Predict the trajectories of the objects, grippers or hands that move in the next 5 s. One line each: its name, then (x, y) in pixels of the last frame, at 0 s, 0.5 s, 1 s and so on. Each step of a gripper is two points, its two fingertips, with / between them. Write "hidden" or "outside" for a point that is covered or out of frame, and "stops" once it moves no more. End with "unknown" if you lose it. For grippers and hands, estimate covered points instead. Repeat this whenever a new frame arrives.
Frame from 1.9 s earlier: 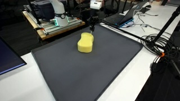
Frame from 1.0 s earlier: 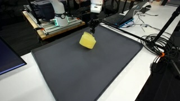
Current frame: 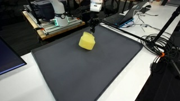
thin wooden stick: (92, 34) (93, 30) (95, 25) (96, 22) (98, 25) (100, 30) (100, 33) (100, 35) (100, 37) (97, 35) (93, 32)
gripper: (92, 31)/(93, 31) (92, 27)/(93, 27) (93, 20)/(94, 20) (98, 16)/(98, 16) (101, 19)/(101, 20) (103, 25)/(103, 25) (104, 30)/(104, 30) (103, 32)/(104, 32) (102, 33)/(103, 33) (97, 31)/(98, 31) (92, 27)/(93, 27)

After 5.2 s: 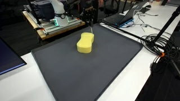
thin wooden stick: (92, 30) (88, 27) (88, 26) (88, 25) (87, 24) (83, 26) (78, 27) (77, 28) (76, 32) (74, 38) (79, 44)
gripper: (90, 25)/(91, 25) (85, 21)/(87, 21) (88, 19)/(90, 19) (87, 20)/(88, 19) (86, 19)/(87, 18) (81, 20)/(83, 20) (73, 23)/(74, 22) (73, 23)/(74, 22) (72, 26)/(73, 26) (69, 34)/(70, 33) (73, 40)/(75, 39)

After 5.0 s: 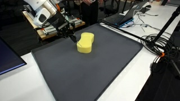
thin wooden stick: (79, 44) (86, 47) (89, 44) (91, 38) (88, 33) (86, 33) (85, 35) (86, 36) (86, 38) (86, 40) (86, 40)
gripper: (73, 40)/(75, 39) (82, 43)/(84, 42) (87, 40)/(89, 39) (91, 33)/(92, 32) (87, 28)/(88, 27) (84, 28)/(86, 28) (84, 28)/(85, 28) (85, 31)/(86, 31) (87, 36)/(88, 35) (86, 37)/(87, 37) (86, 37)/(87, 37)

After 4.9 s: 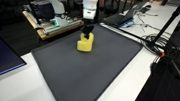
yellow sponge: (85, 42) (85, 43) (83, 43) (82, 44) stops
thin wooden stick: (86, 40) (86, 39) (84, 38) (81, 37) (84, 33) (86, 29) (89, 28) (93, 28) (96, 30) (96, 34) (92, 39)
gripper: (86, 38)/(87, 37) (85, 36)/(86, 36) (83, 34)/(85, 34) (79, 32)/(81, 31) (81, 27)/(82, 26) (86, 23)/(88, 23) (91, 22)/(92, 23) (96, 23)/(97, 24) (101, 25)/(101, 25) (101, 29)/(101, 30) (95, 36)/(96, 36)

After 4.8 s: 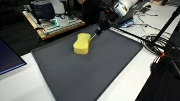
thin wooden stick: (93, 37) (90, 43) (85, 48) (81, 52) (78, 54) (71, 50) (65, 46) (63, 40) (65, 34) (73, 30) (86, 26)
gripper: (97, 33)/(98, 33) (91, 40)/(92, 40) (84, 44)/(85, 44) (78, 49)/(79, 48) (73, 52)/(74, 52) (65, 48)/(67, 48) (59, 43)/(60, 42) (57, 36)/(58, 35) (58, 29)/(59, 28) (68, 23)/(70, 23) (83, 19)/(84, 18)

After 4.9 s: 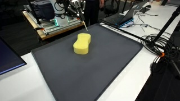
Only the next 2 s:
thin wooden stick: (85, 26) (88, 22) (86, 19) (85, 21) (85, 24)
gripper: (82, 19)/(83, 19) (87, 16)/(88, 15) (84, 12)/(85, 11) (84, 15)/(85, 15) (84, 17)/(85, 17)

